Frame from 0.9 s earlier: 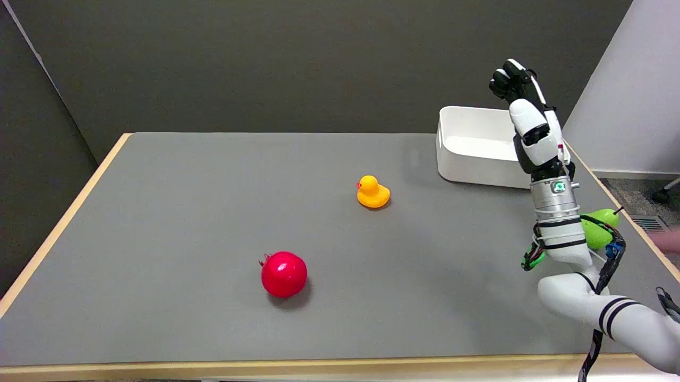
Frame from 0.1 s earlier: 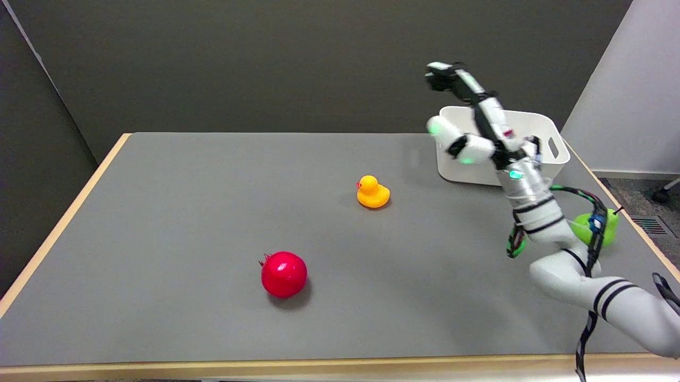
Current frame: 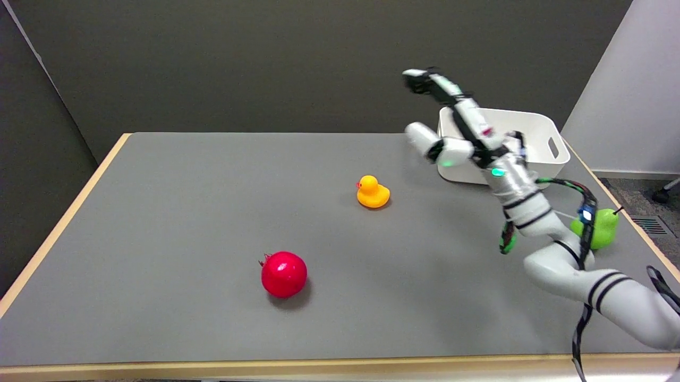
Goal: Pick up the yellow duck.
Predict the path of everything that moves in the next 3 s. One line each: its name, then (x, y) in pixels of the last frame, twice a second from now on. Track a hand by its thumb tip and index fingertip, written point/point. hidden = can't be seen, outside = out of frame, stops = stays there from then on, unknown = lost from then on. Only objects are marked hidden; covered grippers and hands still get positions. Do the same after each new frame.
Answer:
white five-fingered robot hand: (410, 129)/(406, 75) (345, 170)/(336, 121) (352, 196)/(344, 154) (363, 207)/(356, 167) (364, 210)/(360, 174) (365, 213)/(365, 181) (365, 215)/(369, 187)

